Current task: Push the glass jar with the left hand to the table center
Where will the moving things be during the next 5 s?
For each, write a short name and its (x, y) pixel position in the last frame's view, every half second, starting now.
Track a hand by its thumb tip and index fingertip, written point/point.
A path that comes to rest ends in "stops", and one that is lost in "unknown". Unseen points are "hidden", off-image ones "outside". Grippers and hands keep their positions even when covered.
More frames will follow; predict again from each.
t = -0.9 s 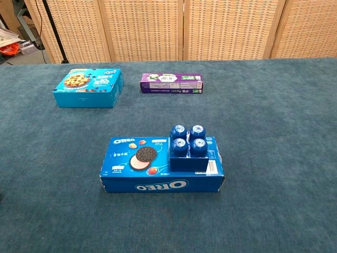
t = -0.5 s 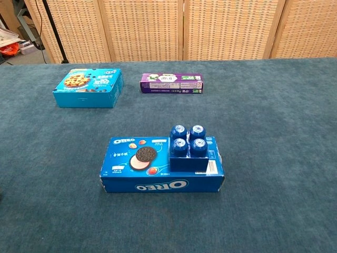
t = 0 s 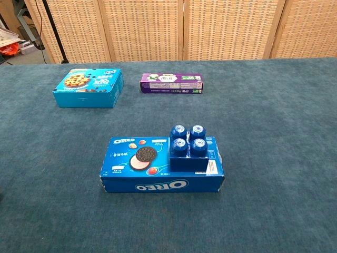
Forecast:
round glass jar with black lid: hidden hidden (2, 176) (12, 157) (39, 133) (69, 115) (72, 114) (72, 114) (72, 114) (72, 114) (81, 115)
left robot hand: outside outside outside (0, 170)/(12, 100) (26, 147)/(39, 82) (64, 132)/(74, 75) (56, 124)/(58, 61) (11, 100)/(15, 69) (1, 101)/(21, 80) (21, 103)/(47, 85) (43, 104)/(66, 88)

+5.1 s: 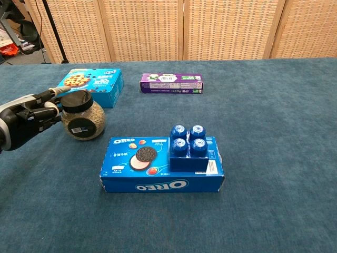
round glass jar with black lid: (83, 115) (108, 120) (124, 120) (124, 120) (124, 120) (124, 120) (127, 119) (135, 115) (148, 107) (155, 102) (156, 101)
left robot hand: (47, 104)/(69, 88) (79, 100)/(99, 85) (101, 96)/(118, 83) (99, 78)/(92, 51) (72, 104)/(78, 46) (80, 122)/(96, 59) (104, 129)/(121, 68) (124, 128)/(139, 69) (139, 120)/(153, 65) (143, 111)/(156, 56) (83, 87)/(98, 24)

